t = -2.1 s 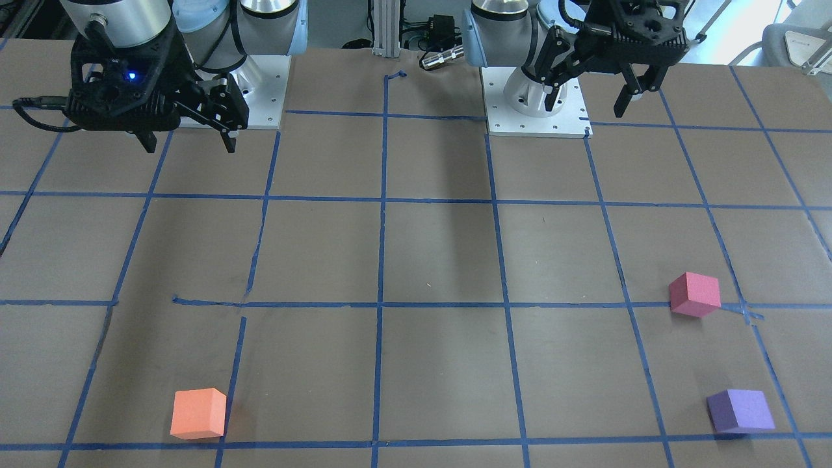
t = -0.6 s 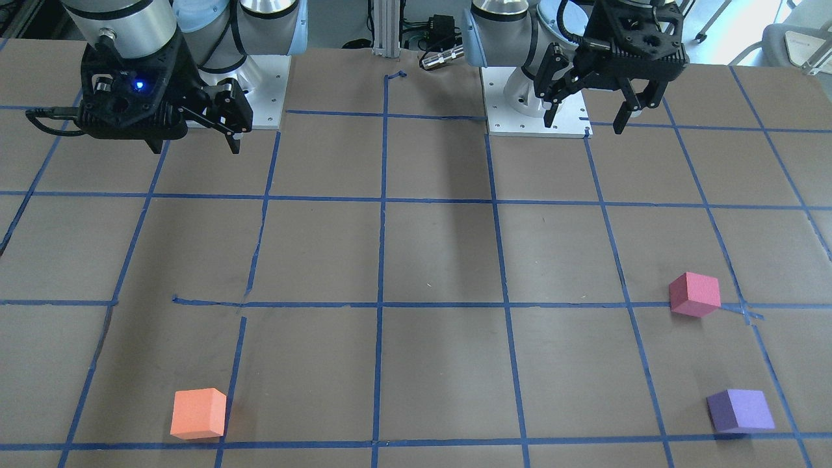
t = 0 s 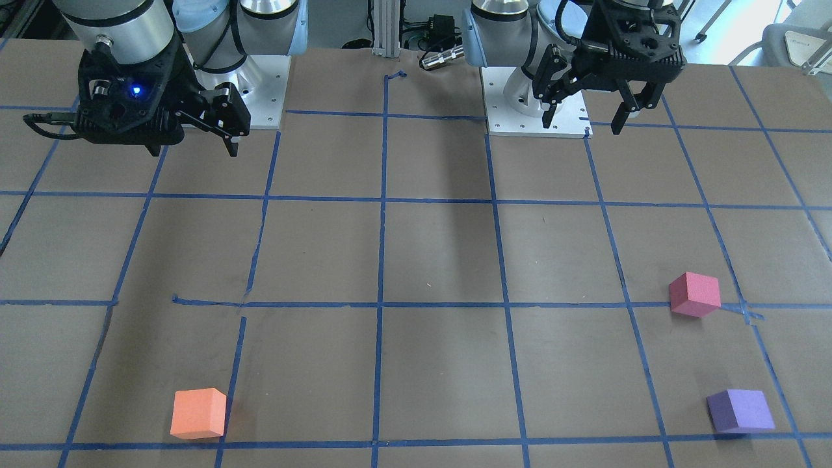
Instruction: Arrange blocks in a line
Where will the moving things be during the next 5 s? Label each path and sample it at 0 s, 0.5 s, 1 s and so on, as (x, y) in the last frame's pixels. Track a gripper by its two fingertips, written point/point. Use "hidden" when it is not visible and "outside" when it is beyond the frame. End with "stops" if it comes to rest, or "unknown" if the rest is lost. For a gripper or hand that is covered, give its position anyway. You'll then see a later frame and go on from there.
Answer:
orange block: (199, 413) (199, 413) (199, 413) (199, 413) (199, 413) (199, 415) (199, 417) (246, 416) (316, 415) (373, 413) (397, 407)
robot's right gripper: (232, 152)/(161, 151) (224, 218)/(153, 218) (207, 317)/(137, 321) (200, 374)/(136, 380) (215, 401)/(156, 406) (224, 411)/(167, 417) (221, 418)/(175, 424) (224, 429)/(189, 435) (321, 424)/(286, 428) (397, 421)/(364, 423) (418, 411)/(386, 413)

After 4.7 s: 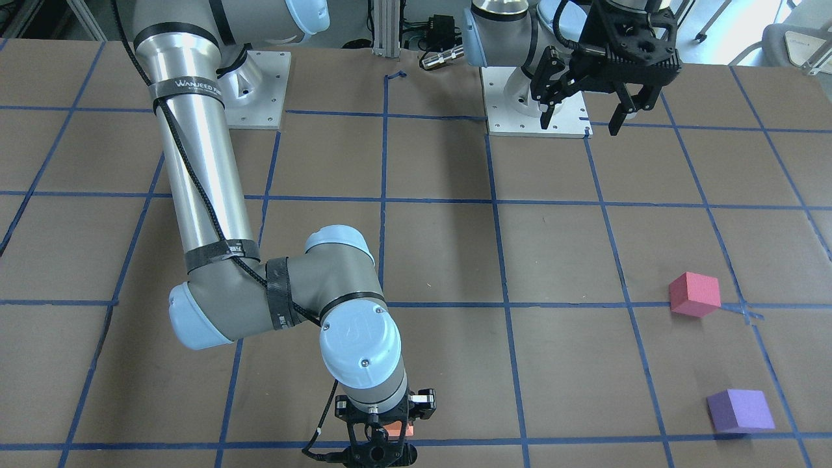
orange block: (393, 412) (400, 404) (404, 399) (404, 399) (404, 399) (404, 399) (404, 399) (403, 402) (401, 408) (399, 414) (400, 416)
robot's left gripper: (608, 133)/(545, 128) (607, 133)/(545, 128) (607, 133)/(544, 127) (598, 141)/(538, 135) (570, 206)/(509, 201) (478, 287)/(422, 283) (434, 334)/(381, 330) (425, 358)/(374, 355) (420, 376)/(372, 373) (408, 391)/(373, 389) (419, 392)/(367, 388)
robot's right gripper: (408, 418)/(376, 420) (419, 408)/(387, 409) (436, 397)/(385, 396) (400, 373)/(339, 371) (269, 311)/(197, 318) (217, 220)/(145, 227) (210, 202)/(139, 206) (212, 183)/(140, 187) (215, 174)/(144, 178) stops

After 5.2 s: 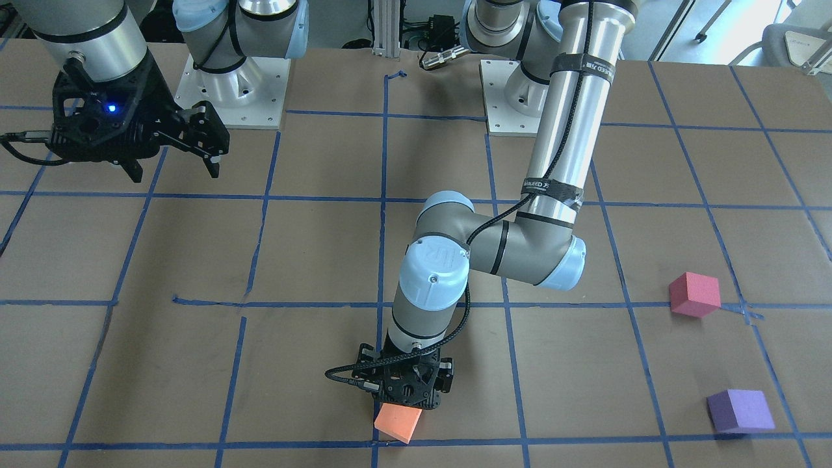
orange block: (400, 417) (401, 417) (402, 417) (401, 415) (400, 412) (403, 409) (506, 394) (604, 379) (663, 363) (722, 348) (736, 347)
robot's left gripper: (421, 397)/(369, 389) (422, 403)/(370, 391) (433, 409)/(381, 396) (422, 417)/(371, 402) (417, 416)/(367, 401) (415, 410)/(384, 401) (490, 399)/(461, 396) (625, 375)/(596, 375) (724, 336)/(699, 334) (764, 334)/(740, 331) (746, 345)/(724, 342)

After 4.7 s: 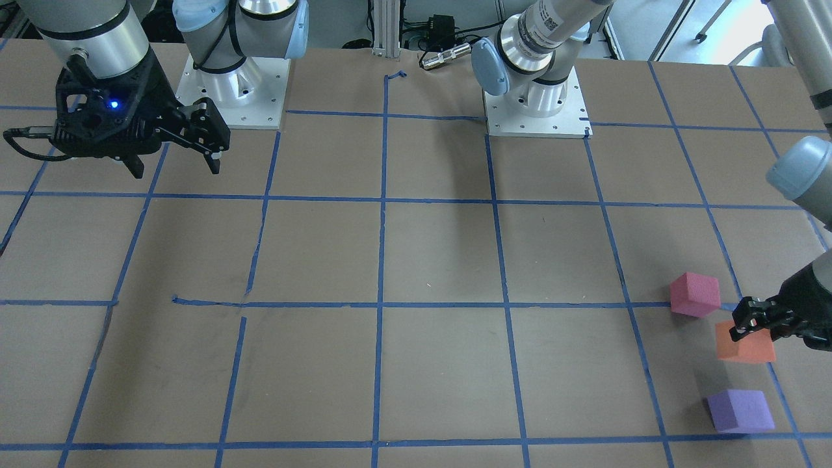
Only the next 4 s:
orange block: (744, 342) (732, 350) (727, 354) stops
robot's left gripper: (758, 340)/(735, 337) (743, 350)/(721, 347) (738, 355)/(717, 354) (743, 356)/(713, 356) (764, 330)/(717, 327) (748, 265)/(693, 262) (650, 201)/(585, 201) (622, 162)/(555, 161) (619, 152)/(552, 151)

